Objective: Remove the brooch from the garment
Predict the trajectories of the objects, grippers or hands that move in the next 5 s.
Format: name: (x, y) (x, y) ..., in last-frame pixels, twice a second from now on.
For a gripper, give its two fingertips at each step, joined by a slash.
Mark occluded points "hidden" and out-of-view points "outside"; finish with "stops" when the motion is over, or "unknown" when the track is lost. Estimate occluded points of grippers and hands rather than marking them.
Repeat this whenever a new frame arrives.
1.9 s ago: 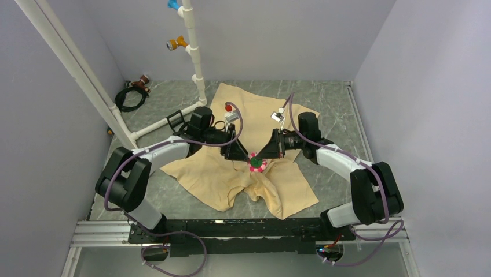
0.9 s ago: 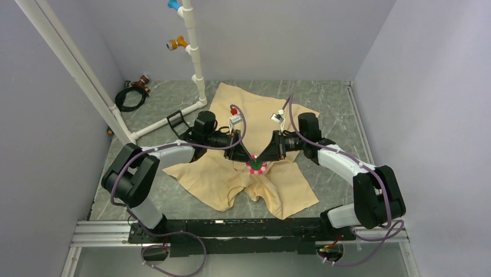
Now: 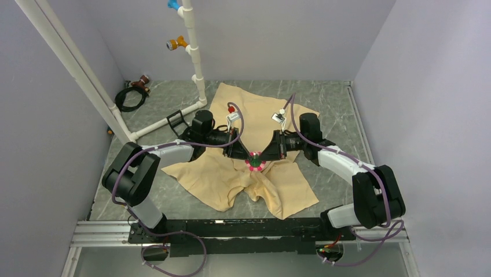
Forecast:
robot's left gripper: (252, 159)/(252, 159) (252, 159)/(252, 159) (246, 145)/(246, 151) (252, 145)/(252, 150) (256, 155)/(256, 157) (253, 149)/(254, 156) (249, 158)/(249, 161) (254, 161)/(254, 163) (254, 163)/(254, 163) (255, 161)/(255, 161) (254, 158)/(254, 158)

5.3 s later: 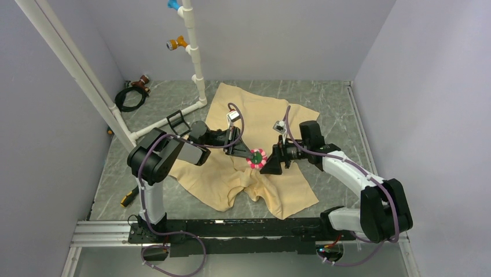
robot's right gripper: (260, 171)/(265, 162) (254, 172)/(260, 163) (252, 162)/(260, 156) (253, 156)/(260, 153) stops

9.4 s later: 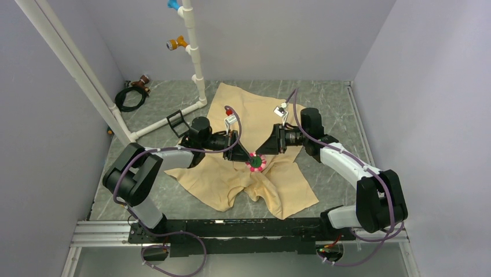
robot's left gripper: (253, 160)/(253, 160) (253, 160)/(253, 160) (253, 161)/(253, 161) (253, 160)/(253, 160) (252, 157)/(252, 157) (251, 154)/(251, 154) (246, 149)/(246, 149) (221, 138)/(221, 138) (192, 125)/(192, 125) (182, 123)/(182, 123) (181, 123)/(181, 123)
robot's right gripper: (256, 152)/(258, 150) (257, 151)/(258, 150) (255, 155)/(257, 154) (255, 156)/(257, 154) (258, 156)/(258, 155) (258, 155)/(258, 155) (262, 150)/(264, 147) (274, 142)/(282, 136) (278, 142)/(288, 135) stops

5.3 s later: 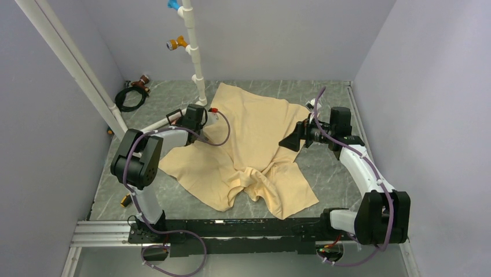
pale yellow T-shirt: (247, 152) (247, 152) (247, 152) (247, 152) (247, 150) (248, 149) (249, 147) (249, 147) (249, 147) (254, 147) (257, 148)
robot's left gripper: (181, 121)/(181, 121) (183, 123)/(185, 128) (186, 117)/(195, 132) (199, 122)/(212, 138) (199, 139)/(210, 154) (193, 140)/(205, 155) (189, 142)/(202, 156) (188, 147)/(200, 161) (187, 152)/(199, 166) (184, 158)/(195, 174) (219, 171)/(219, 182)
robot's right gripper: (279, 143)/(289, 135) (280, 143)/(289, 135) (280, 143)/(290, 136) (289, 139)/(297, 136) (293, 132)/(297, 131) (300, 117)/(304, 115) (302, 106)/(314, 98) (298, 136)/(308, 127) (296, 180)/(302, 171) (318, 178)/(325, 169) (319, 172)/(327, 163)

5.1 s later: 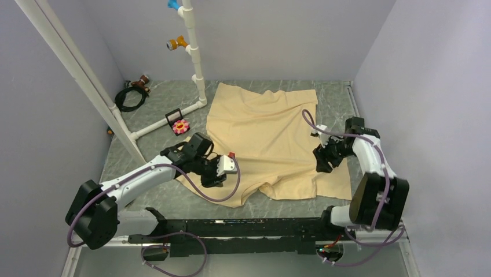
robot's left gripper: (223, 177)/(223, 186) (217, 164)/(218, 173) (209, 152)/(212, 160) (206, 154)/(209, 162) (205, 156)/(207, 165) (196, 154)/(201, 164) (181, 152)/(187, 162) (175, 161)/(181, 176) (204, 90)/(216, 108) (211, 84)/(222, 101) (208, 84)/(220, 101)
robot's right gripper: (317, 170)/(323, 162) (281, 192)/(282, 180) (268, 199)/(268, 188) (273, 192)/(273, 192) (289, 206)/(286, 194) (308, 181)/(314, 168) (324, 188)/(329, 178) (330, 189)/(335, 178) (317, 117)/(333, 111) (294, 92)/(308, 95) (289, 87)/(302, 93)

